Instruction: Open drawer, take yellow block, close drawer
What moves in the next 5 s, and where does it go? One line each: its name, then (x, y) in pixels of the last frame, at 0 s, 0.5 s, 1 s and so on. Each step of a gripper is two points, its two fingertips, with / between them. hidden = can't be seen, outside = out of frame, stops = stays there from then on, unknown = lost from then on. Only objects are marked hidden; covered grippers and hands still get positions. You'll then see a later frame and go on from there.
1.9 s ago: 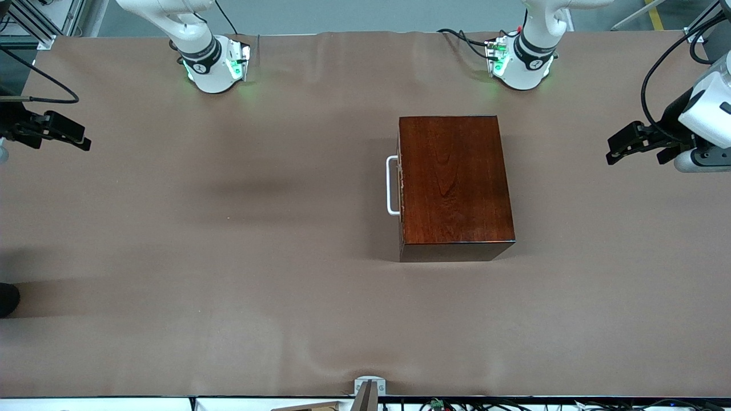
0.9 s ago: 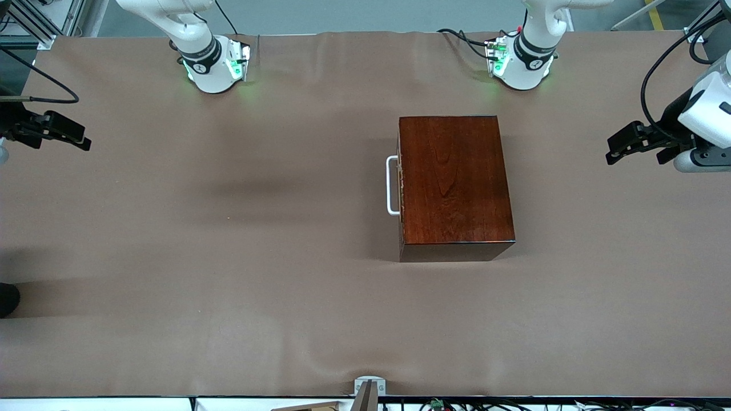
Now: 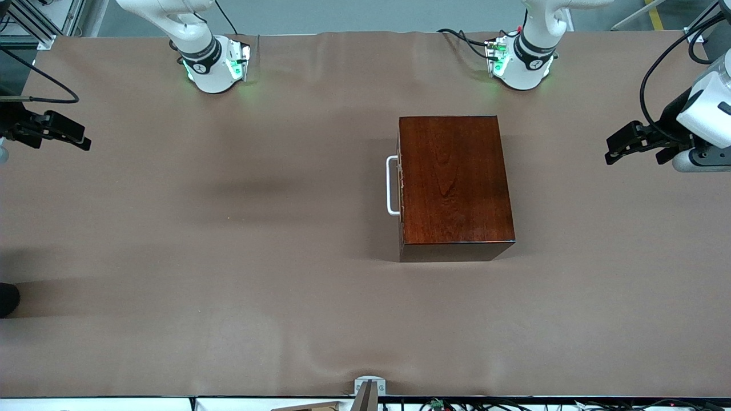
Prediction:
wooden drawer with white handle: (442, 187) (442, 187) (442, 187) (442, 187) (442, 187) (442, 187) (442, 187) (442, 187) (439, 187) (427, 187) (412, 187)
robot's left gripper: (609, 161)/(657, 160) (581, 158)/(628, 161) (454, 149)/(498, 151) (358, 146)/(397, 144) (356, 166)/(392, 162) (360, 173)/(393, 170) (360, 177)/(392, 175) (360, 181)/(391, 180) (357, 186)/(388, 185) (340, 190)/(372, 188) (326, 188)/(358, 188)
robot's right gripper: (43, 144)/(89, 146) (46, 147)/(91, 149) (47, 149)/(91, 151) (49, 151)/(93, 153) (50, 152)/(94, 154) (50, 152)/(94, 154) (51, 154)/(95, 156) (73, 155)/(116, 158) (96, 163)/(137, 170) (116, 167)/(153, 180) (136, 167)/(168, 186)

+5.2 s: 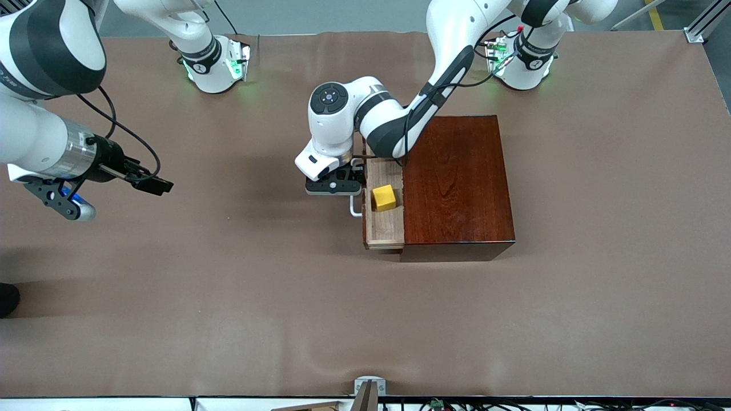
wooden drawer with white handle: (407, 187) (399, 187) (391, 187) stops
yellow block: (384, 198) (376, 198) (368, 198) stops
robot's left gripper: (321, 187)/(353, 188) (318, 189)/(350, 190) (305, 184)/(337, 187) (297, 184)/(330, 186) (348, 191)/(388, 185) (510, 183)/(557, 180) (579, 158)/(626, 155) (600, 160)/(645, 158) (594, 170)/(639, 169) stops
robot's right gripper: (139, 166)/(170, 187) (158, 165)/(184, 190) (186, 166)/(209, 196) (183, 167)/(202, 199) (205, 165)/(219, 201) (259, 162)/(269, 199) (303, 164)/(312, 200) (334, 159)/(343, 193) (361, 162)/(367, 194) (362, 173)/(368, 204) (365, 176)/(371, 207)

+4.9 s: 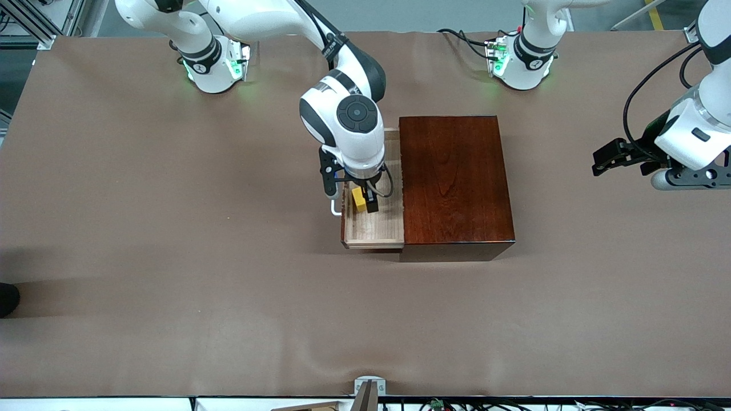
yellow block: (363, 198) (363, 198) (363, 198) (361, 203) (362, 205) (341, 200) (314, 197) (255, 205) (213, 216) (171, 227) (153, 245)
robot's left gripper: (596, 172)/(641, 171) (597, 172)/(642, 171) (597, 172)/(642, 171) (596, 172)/(641, 171) (597, 172)/(642, 171) (594, 172)/(639, 172) (548, 167)/(593, 172) (473, 137)/(516, 152) (394, 120)/(426, 148) (346, 146)/(364, 180) (324, 162)/(332, 193)
robot's right gripper: (365, 176)/(371, 206) (363, 180)/(370, 210) (363, 183)/(368, 213) (363, 194)/(366, 212) (364, 197)/(367, 215) (359, 183)/(363, 202) (314, 191)/(321, 211) (251, 198)/(264, 215) (202, 209)/(218, 223) (164, 223)/(182, 231) (146, 244)/(165, 248)

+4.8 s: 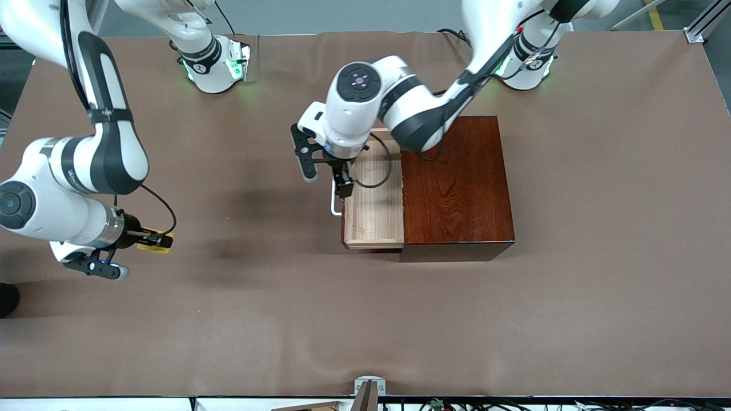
wooden drawer with white handle: (386, 187) (386, 187) (386, 187) (400, 187) (413, 187) (434, 187) (441, 187) stops
yellow block: (154, 241) (151, 255) (154, 266) (161, 265) stops
robot's left gripper: (328, 160)/(339, 192) (329, 168)/(332, 198) (335, 172)/(336, 201) (349, 173)/(352, 203) (364, 173)/(365, 203) (384, 176)/(386, 206) (396, 176)/(399, 206) (378, 179)/(388, 207) (391, 163)/(423, 180) (516, 179)/(564, 179) (605, 183)/(648, 172)
robot's right gripper: (151, 237)/(170, 242) (141, 256)/(159, 258) (148, 265)/(165, 267) (155, 264)/(173, 266) (157, 266)/(174, 267) (157, 266)/(174, 267) (153, 264)/(181, 265) (149, 266)/(178, 268) (126, 255)/(158, 257) (98, 224)/(134, 225) (67, 189)/(107, 189)

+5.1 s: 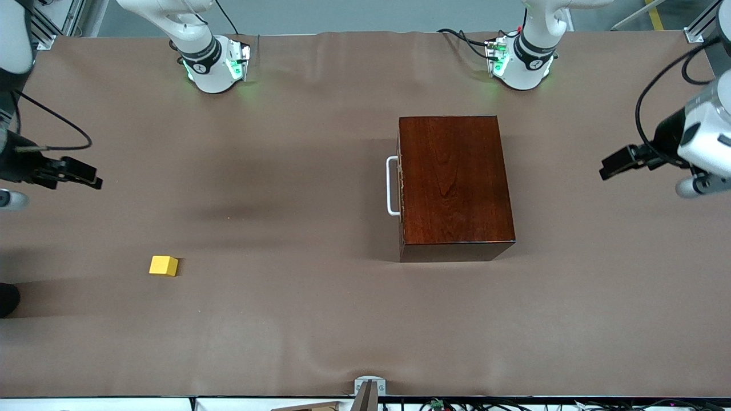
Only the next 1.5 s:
robot's left gripper: (604, 175)/(647, 166) (604, 160)/(649, 158) stops
robot's right gripper: (58, 185)/(99, 185) (44, 172)/(88, 171) (35, 138)/(81, 137) (36, 139)/(83, 138)

